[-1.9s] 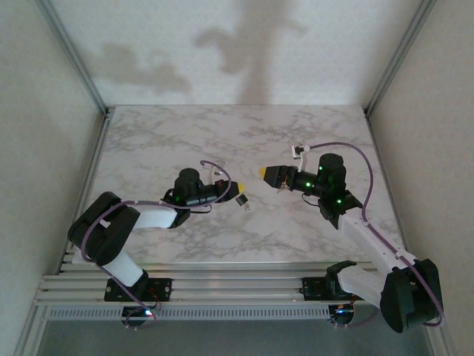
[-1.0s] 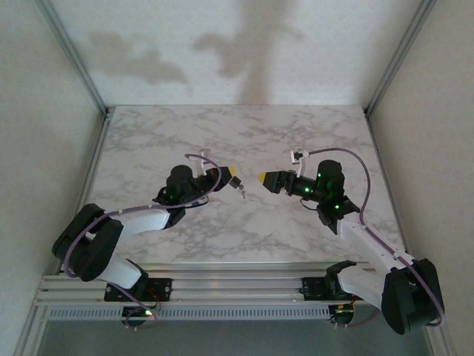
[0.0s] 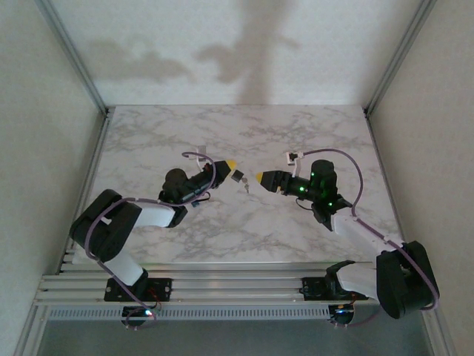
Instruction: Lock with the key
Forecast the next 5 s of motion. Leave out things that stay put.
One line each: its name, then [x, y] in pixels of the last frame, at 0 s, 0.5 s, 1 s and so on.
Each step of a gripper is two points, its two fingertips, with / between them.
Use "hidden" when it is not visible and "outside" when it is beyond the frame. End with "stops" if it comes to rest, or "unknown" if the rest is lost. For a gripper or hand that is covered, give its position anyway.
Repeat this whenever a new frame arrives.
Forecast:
black padlock: [236, 175] [234, 178] [233, 181] [233, 183] [233, 185] [232, 186] [231, 187] [230, 188] [228, 188] stops
silver keys on a ring: [246, 185] [243, 186] [241, 188] [242, 190] [242, 192] [241, 193] [240, 194] [239, 194] [238, 194] [233, 193] [233, 192]
robot's left gripper: [235, 164]/[235, 164] [234, 166]/[234, 166] [232, 171]/[232, 171] [232, 176]/[233, 175] [233, 176]/[233, 176] [231, 178]/[231, 177] [230, 178]/[230, 178] [230, 179]/[230, 179] [228, 179]/[228, 178] [224, 178]/[224, 178] [224, 178]/[224, 177]
robot's right gripper: [257, 176]/[265, 177] [256, 177]/[263, 178] [253, 178]/[257, 180] [246, 184]/[251, 186] [244, 184]/[247, 186] [242, 185]/[244, 187] [239, 185]/[242, 187] [238, 189]/[240, 190] [236, 190]/[238, 191] [233, 193]/[235, 194] [232, 193]/[233, 195]

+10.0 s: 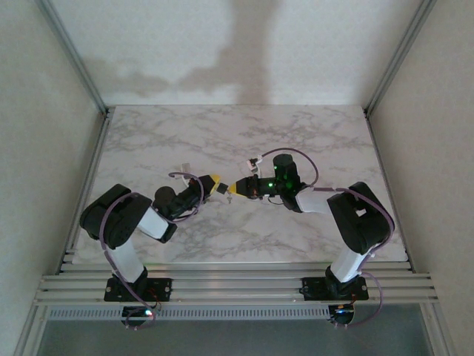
black padlock: [221, 188] [218, 187] [223, 183] [228, 179] [233, 175] stops
silver keys on a ring: [229, 196] [227, 196] [237, 191] [246, 185] [255, 180] [263, 178] stops
robot's left gripper: [218, 178]/[218, 177] [215, 177]/[215, 177] [210, 175]/[210, 175] [215, 170]/[215, 170] [231, 165]/[232, 165] [237, 170]/[237, 170] [238, 172]/[238, 172] [237, 170]/[238, 170] [234, 171]/[237, 171] [233, 169]/[238, 168] [231, 168]/[238, 167]
robot's right gripper: [230, 190]/[230, 190] [229, 190]/[229, 190] [230, 193]/[230, 193] [242, 184]/[242, 184] [258, 177]/[258, 177] [266, 175]/[266, 175] stops

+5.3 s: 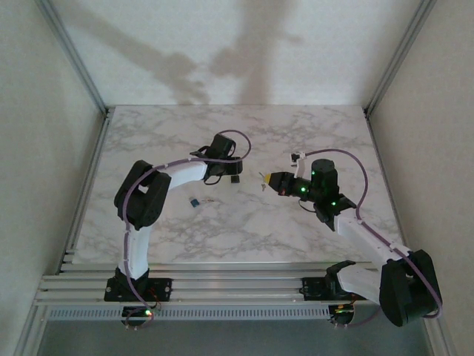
silver keys on a ring: [263, 182] [258, 185] [253, 188] [249, 185] [245, 183] stops
robot's left gripper: [226, 166]/[239, 166] [209, 154]/[231, 151] [187, 172]/[210, 167] [178, 171]/[201, 164] [178, 172]/[200, 164] [179, 172]/[201, 165] [179, 173]/[201, 165] [178, 172]/[200, 165] [175, 172]/[196, 163] [170, 177]/[190, 167] [171, 178]/[191, 168]
robot's right gripper: [266, 178]/[266, 178] [264, 181]/[264, 181] [255, 182]/[255, 182] [249, 180]/[249, 180] [245, 176]/[245, 176] [245, 176]/[245, 176] [244, 176]/[245, 177] [244, 175]/[254, 177] [245, 159]/[268, 161] [273, 158]/[299, 160] [274, 177]/[301, 178]

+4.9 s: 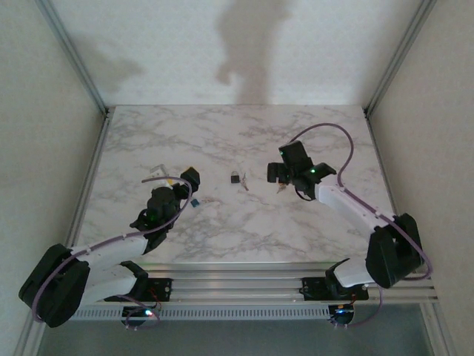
brass padlock with keys: [281, 182] [281, 182] [281, 182] [281, 182] [281, 182] [281, 182] [281, 183] [281, 183] [281, 183] [278, 186] [274, 190]
robot's right gripper: [274, 171]/[301, 173] [277, 184]/[297, 183] [278, 184]/[292, 183] [278, 184]/[289, 183] [278, 184]/[287, 184] [277, 184]/[286, 184] [278, 184]/[285, 183] [278, 184]/[283, 184] [278, 184]/[282, 184] [277, 186]/[280, 186] [273, 190]/[276, 190]

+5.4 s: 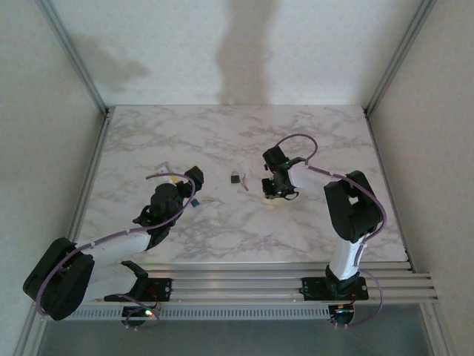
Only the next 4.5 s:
brass padlock with keys: [270, 193] [268, 194] [266, 195] [265, 196] [265, 196] [265, 196] [261, 196] [253, 195] [244, 196] [241, 196]
robot's left gripper: [175, 176]/[195, 167] [177, 176]/[198, 167] [178, 176]/[198, 167] [178, 177]/[199, 168] [178, 177]/[199, 168] [178, 177]/[199, 168] [180, 177]/[200, 168] [198, 179]/[216, 173] [224, 185]/[232, 181] [233, 185]/[238, 182]
robot's right gripper: [269, 194]/[273, 194] [265, 199]/[268, 198] [264, 197]/[270, 196] [262, 197]/[271, 195] [264, 197]/[271, 196] [265, 197]/[271, 196] [260, 197]/[265, 196] [252, 195]/[257, 195] [242, 197]/[247, 196] [240, 198]/[245, 197]

